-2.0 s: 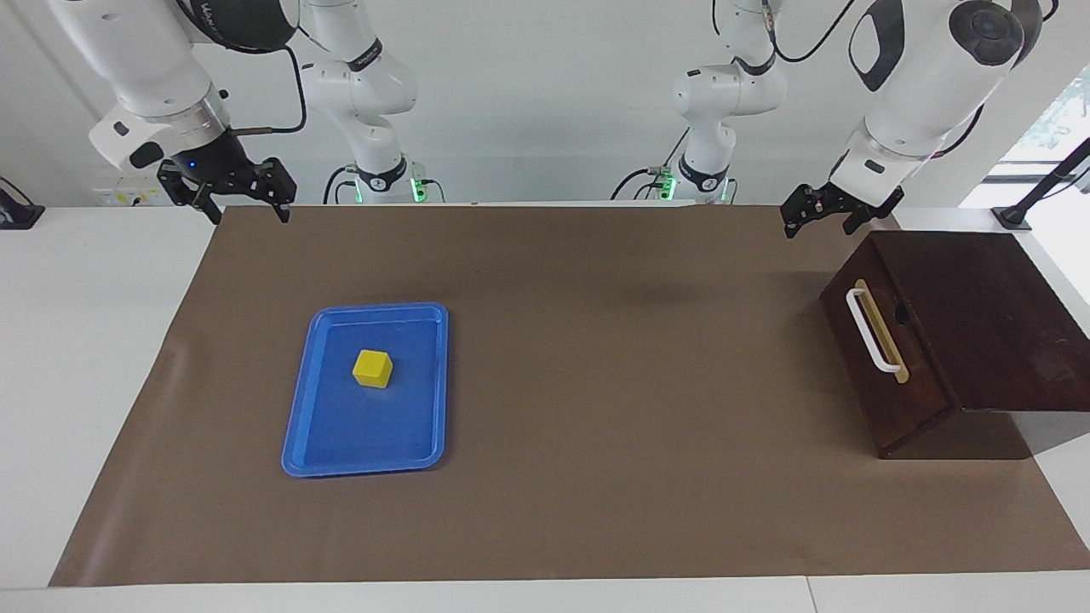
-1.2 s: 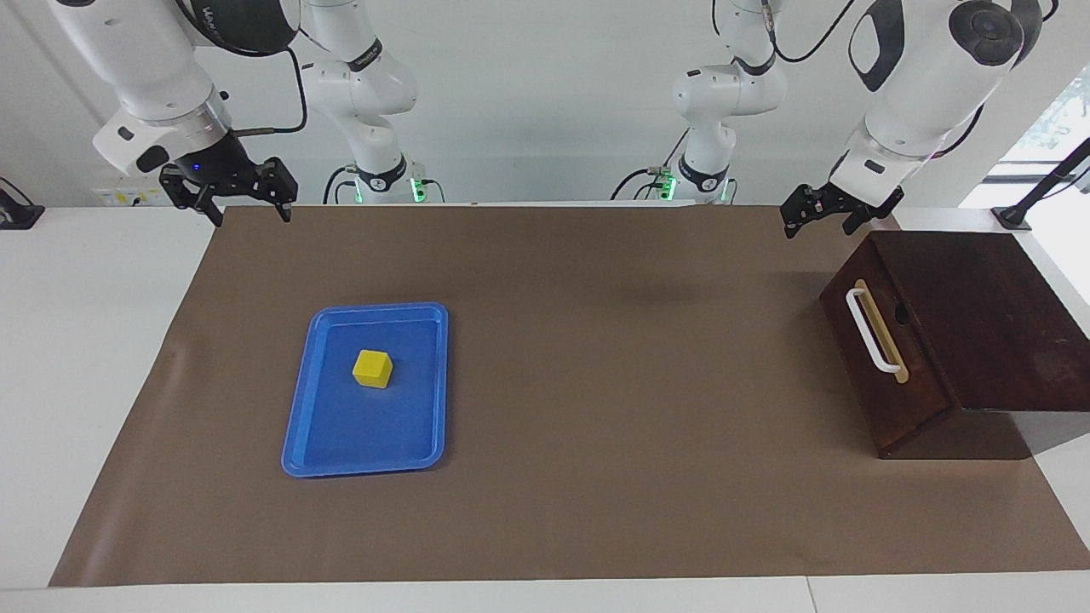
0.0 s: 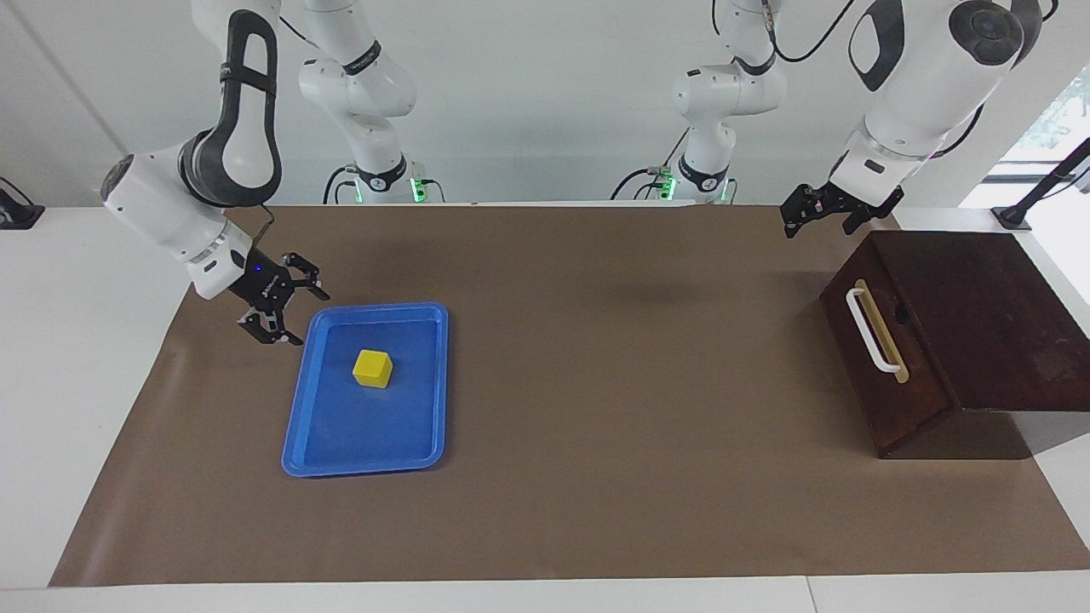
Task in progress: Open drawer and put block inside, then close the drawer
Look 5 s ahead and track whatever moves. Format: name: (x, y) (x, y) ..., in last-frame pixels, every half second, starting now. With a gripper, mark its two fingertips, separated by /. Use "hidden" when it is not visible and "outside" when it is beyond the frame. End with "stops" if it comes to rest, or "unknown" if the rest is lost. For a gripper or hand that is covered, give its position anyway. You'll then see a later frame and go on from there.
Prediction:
yellow block: (373, 368) (373, 368) (373, 368) (373, 368) (373, 368) (373, 368) (371, 377) (372, 378) (373, 378) (392, 373) (436, 338)
robot's right gripper: (301, 342)/(326, 301) (330, 369)/(352, 327) (356, 385)/(375, 343) (355, 387)/(372, 347) (363, 391)/(380, 352) (363, 392)/(380, 353) (369, 388)/(379, 365) (368, 389)/(379, 366) (369, 388)/(379, 366) (386, 386)/(394, 363) (432, 345)/(437, 321)

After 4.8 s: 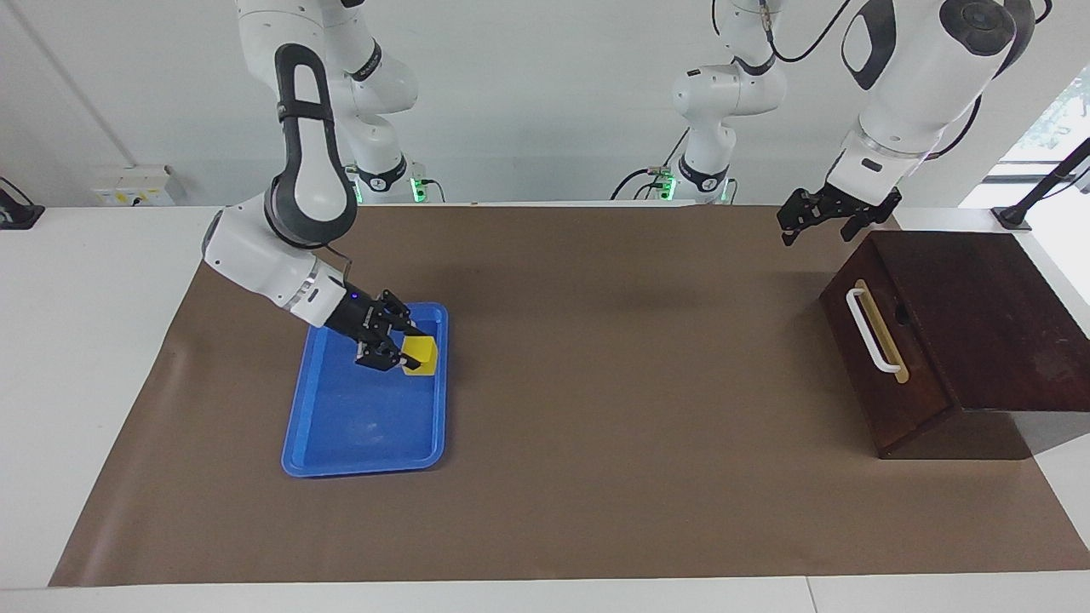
yellow block: (419, 356) (475, 298) (546, 248) (581, 233) (589, 230) (591, 232) (593, 235) (593, 235) (593, 235) (558, 251) (525, 266)
wooden drawer with white handle: (954, 341) (954, 341) (954, 341) (954, 341) (954, 341) (954, 341) (954, 341) (954, 341) (938, 341) (881, 339) (850, 339)
robot's left gripper: (789, 241)/(844, 237) (772, 251)/(823, 238) (744, 285)/(772, 252) (743, 311)/(747, 268) (735, 311)/(739, 268) (734, 319)/(757, 282) (770, 330)/(821, 313) (824, 341)/(882, 337) (806, 350)/(861, 345) (735, 352)/(785, 345) (717, 348)/(766, 338)
robot's right gripper: (420, 365)/(426, 341) (465, 308)/(469, 281) (557, 254)/(557, 227) (590, 242)/(589, 217) (595, 240)/(594, 215) (597, 241)/(595, 218) (598, 242)/(596, 219) (599, 243)/(596, 220) (600, 242)/(597, 219) (578, 256)/(577, 232) (526, 278)/(530, 251)

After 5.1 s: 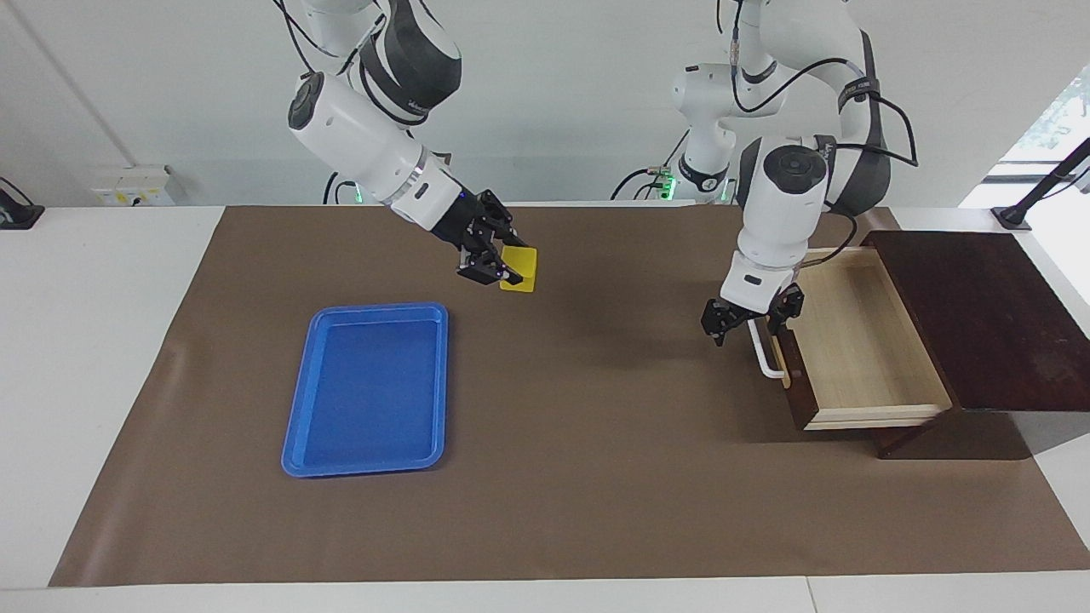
yellow block: (518, 269) (513, 269) (531, 257) (544, 249) (552, 245) (552, 245) (553, 245) (560, 250) (626, 269) (830, 294) (854, 305)
robot's left gripper: (720, 344)/(769, 333) (698, 327)/(725, 296) (616, 312)/(618, 271) (561, 290)/(560, 248) (559, 279)/(557, 239) (557, 275)/(554, 250) (558, 276)/(556, 250) (567, 280)/(564, 254) (634, 299)/(625, 272) (837, 321)/(820, 296) (866, 329)/(854, 305)
robot's right gripper: (521, 280)/(525, 253) (514, 282)/(519, 254) (534, 270)/(538, 242) (552, 258)/(554, 230) (555, 256)/(556, 228) (556, 256)/(557, 228) (556, 256)/(558, 229) (552, 263)/(554, 216) (539, 268)/(543, 220) (456, 295)/(469, 244) (362, 319)/(386, 271)

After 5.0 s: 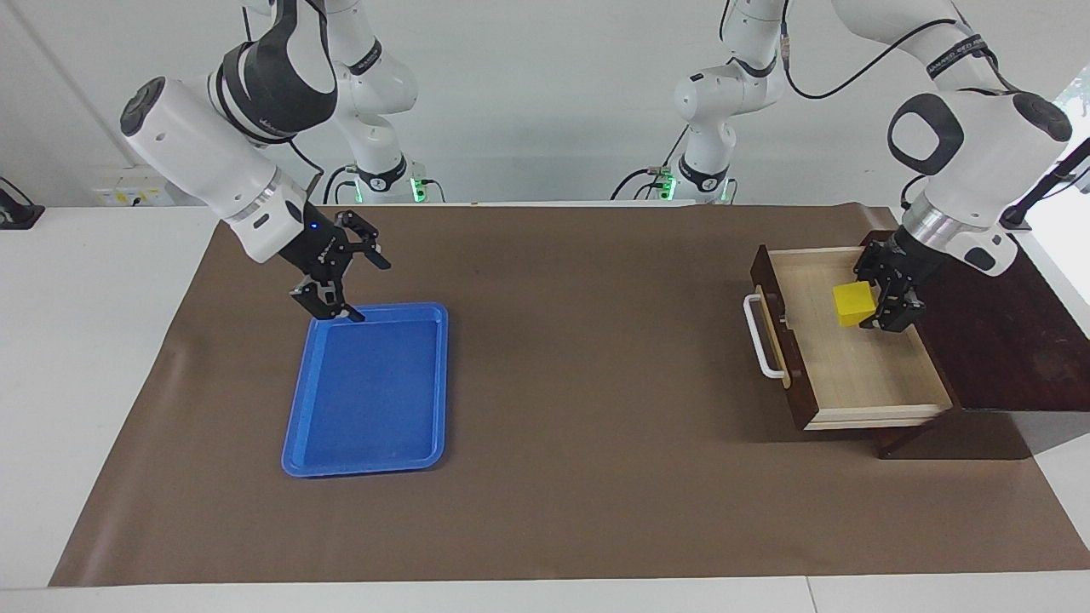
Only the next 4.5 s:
yellow block: (855, 303) (838, 357) (828, 390) (844, 390) (932, 388) hidden hidden hidden hidden hidden
wooden drawer with white handle: (848, 339) (848, 339) (848, 339) (864, 339) (946, 341) (955, 341) stops
robot's left gripper: (864, 329)/(852, 305) (846, 334)/(833, 294) (776, 348)/(767, 306) (787, 357)/(776, 316) (910, 354)/(889, 312) (900, 352)/(891, 309) (855, 269)/(890, 242) (807, 250)/(858, 239) (803, 242)/(857, 237) (805, 233)/(860, 230)
robot's right gripper: (364, 319)/(388, 270) (300, 324)/(333, 278) (276, 314)/(317, 270) (247, 263)/(302, 233) (218, 212)/(280, 203) (208, 223)/(270, 221) (205, 239)/(268, 238) stops

